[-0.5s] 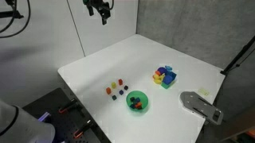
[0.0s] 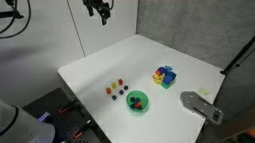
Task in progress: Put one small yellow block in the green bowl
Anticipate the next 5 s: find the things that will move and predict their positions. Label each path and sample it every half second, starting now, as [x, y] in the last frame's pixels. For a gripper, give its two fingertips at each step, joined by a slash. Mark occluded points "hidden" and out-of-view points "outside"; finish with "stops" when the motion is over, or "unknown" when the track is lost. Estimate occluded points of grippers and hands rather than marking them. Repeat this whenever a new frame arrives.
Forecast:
small yellow block: [114, 84] [114, 84] [114, 84] [114, 84] [114, 84] [114, 84] [114, 84] [114, 84] [114, 84] [117, 84] [119, 84]
gripper: [104, 25]/[92, 17] [107, 33]/[96, 28] [110, 48]/[100, 43] [111, 62]/[103, 56] [114, 72]/[106, 67] [115, 77]/[108, 71] [115, 82]/[108, 76] [116, 85]/[109, 80] [116, 85]/[110, 81] [115, 85]/[113, 83] [118, 81]/[116, 80]

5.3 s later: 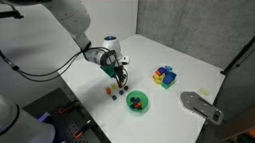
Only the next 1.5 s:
small yellow block: [121, 84] [126, 91] [131, 97] [135, 102]
gripper: [122, 82]/[120, 80] [132, 89]/[130, 86] [138, 97]/[135, 92] [136, 92]/[129, 84]

